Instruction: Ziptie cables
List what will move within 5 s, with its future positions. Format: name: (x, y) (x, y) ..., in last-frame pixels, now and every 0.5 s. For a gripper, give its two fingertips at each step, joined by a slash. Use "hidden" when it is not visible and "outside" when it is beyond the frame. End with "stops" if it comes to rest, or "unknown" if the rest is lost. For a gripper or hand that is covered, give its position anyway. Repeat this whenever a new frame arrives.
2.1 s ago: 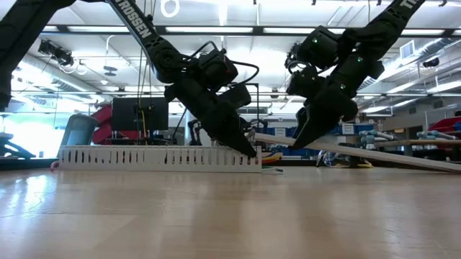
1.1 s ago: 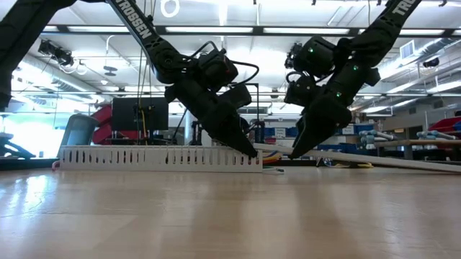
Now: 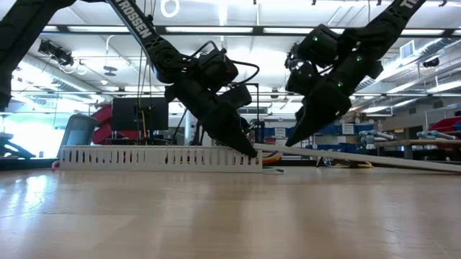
long white duct cover: (364, 158) (364, 158) (364, 158) (364, 158) (364, 158) (364, 158) (362, 158) (359, 158) (358, 157) (354, 154) (354, 152)
robot's left gripper: (254, 158)/(254, 157) (251, 159)/(251, 159) (242, 162)/(241, 161) (243, 161)/(242, 160) (244, 161)/(242, 160) (244, 160)/(243, 160) stops
robot's right gripper: (290, 142)/(286, 144) (287, 126)/(284, 129) (287, 126)/(284, 129) (287, 137)/(285, 140) (280, 133)/(279, 135) (277, 131)/(277, 131) (269, 140)/(269, 140) (270, 139)/(270, 139) (257, 141)/(257, 141) (256, 148)/(256, 148) (257, 148)/(257, 148)

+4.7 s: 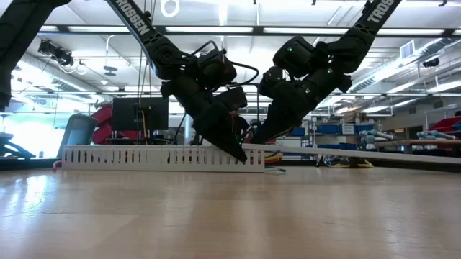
long white duct cover: (354, 153) (354, 152) (354, 152) (354, 152) (354, 152) (352, 151) (348, 150) (343, 149) stops
robot's left gripper: (246, 159)/(245, 158) (248, 157)/(248, 156) (242, 137)/(239, 136) (231, 145)/(230, 143) (231, 160)/(229, 160) (232, 161)/(231, 161) (233, 160)/(232, 160) (233, 159)/(233, 160) (232, 147)/(231, 148) (216, 154)/(215, 155) (216, 157)/(215, 158)
robot's right gripper: (257, 148)/(257, 148) (257, 148)/(257, 148) (257, 148)/(257, 148) (257, 149)/(257, 149) (257, 148)/(257, 148) (254, 145)/(254, 145) (240, 144)/(240, 144) (233, 143)/(233, 143) stops

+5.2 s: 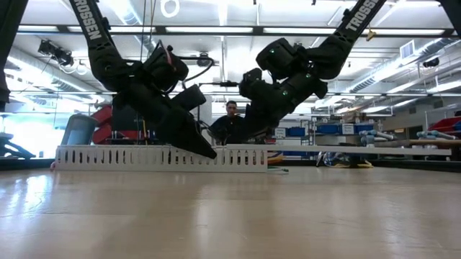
long white duct cover: (339, 149) (333, 149) (327, 148) (322, 148) (317, 148) (311, 148) (306, 148) (301, 148) (301, 148) (298, 148) (284, 147)
robot's left gripper: (216, 157)/(215, 158) (216, 156)/(215, 158) (216, 157)/(215, 158) (216, 156)/(215, 157) (217, 155)/(217, 156) (221, 132)/(222, 132) (196, 146)/(195, 143) (199, 158)/(200, 156) (201, 162)/(202, 162) stops
robot's right gripper: (229, 140)/(229, 140) (235, 134)/(235, 134) (260, 140)/(260, 140) (239, 150)/(239, 150) (236, 147)/(236, 147) (236, 148)/(236, 148) (238, 149)/(238, 149) (238, 148)/(238, 148) (237, 148)/(237, 148) (231, 142)/(231, 142) (196, 142)/(196, 142)

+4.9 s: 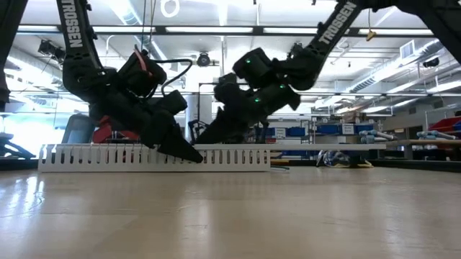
long white duct cover: (284, 147) (286, 147) (287, 147) (286, 147) (284, 147) (283, 148) (273, 148) (265, 148) stops
robot's left gripper: (201, 161)/(202, 161) (202, 161)/(203, 160) (202, 138)/(203, 135) (176, 158)/(175, 156) (173, 161)/(173, 160) (173, 161)/(173, 161) (173, 162)/(173, 161) (174, 160)/(174, 159) (177, 157)/(176, 157) (165, 168)/(162, 166) (156, 165)/(155, 160)
robot's right gripper: (202, 147)/(202, 147) (197, 140)/(197, 140) (197, 140)/(197, 140) (199, 141)/(199, 141) (199, 141)/(199, 141) (198, 123)/(198, 123) (227, 145)/(227, 145) (197, 149)/(197, 149) stops

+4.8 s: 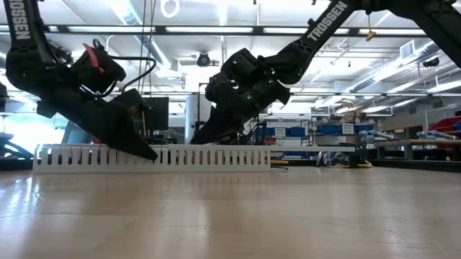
long white duct cover: (262, 147) (261, 148) (260, 148) (259, 148) (255, 148) (251, 143) (248, 143) (246, 145) (244, 147) stops
robot's left gripper: (158, 164)/(156, 159) (157, 166)/(156, 159) (159, 161)/(160, 161) (157, 162)/(157, 164) (159, 159)/(160, 160) (161, 156)/(163, 156) (160, 158)/(161, 158) (161, 158)/(162, 159) (166, 151)/(168, 150) (146, 153)/(146, 149) (136, 154)/(137, 153)
robot's right gripper: (200, 151)/(200, 151) (200, 151)/(200, 151) (201, 151)/(201, 151) (201, 151)/(201, 151) (201, 151)/(201, 151) (181, 132)/(181, 132) (224, 134)/(224, 134) (187, 155)/(187, 155) (188, 152)/(188, 152) (192, 153)/(192, 153) (193, 153)/(193, 153)

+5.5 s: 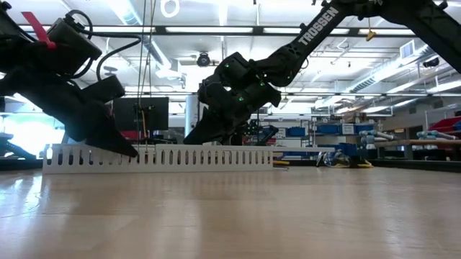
white slotted cable duct: (158, 158) (161, 158) (167, 158) (180, 158) (198, 158) (230, 158) (242, 158) (244, 158) (238, 158) stops
long white duct cover: (241, 147) (239, 147) (239, 147) (245, 147) (258, 147) (289, 147) (298, 147) (298, 147) (295, 147) (291, 148) (285, 148)
bundle of colored cables: (167, 163) (169, 163) (172, 163) (179, 163) (188, 163) (204, 162) (209, 162) (210, 163) (207, 163) stops
robot's left gripper: (135, 153)/(136, 155) (137, 151)/(139, 152) (144, 151)/(146, 152) (160, 153)/(163, 154) (169, 151)/(170, 152) (204, 156)/(206, 158) (216, 147)/(219, 150) (214, 155)/(218, 158) (199, 150)/(204, 155) (181, 146)/(186, 148) (188, 156)/(192, 159)
robot's right gripper: (193, 153)/(193, 154) (199, 145)/(199, 145) (225, 143)/(225, 143) (200, 149)/(200, 149) (207, 129)/(207, 129) (244, 139)/(244, 139) (262, 126)/(262, 126) (259, 124)/(259, 124) stops

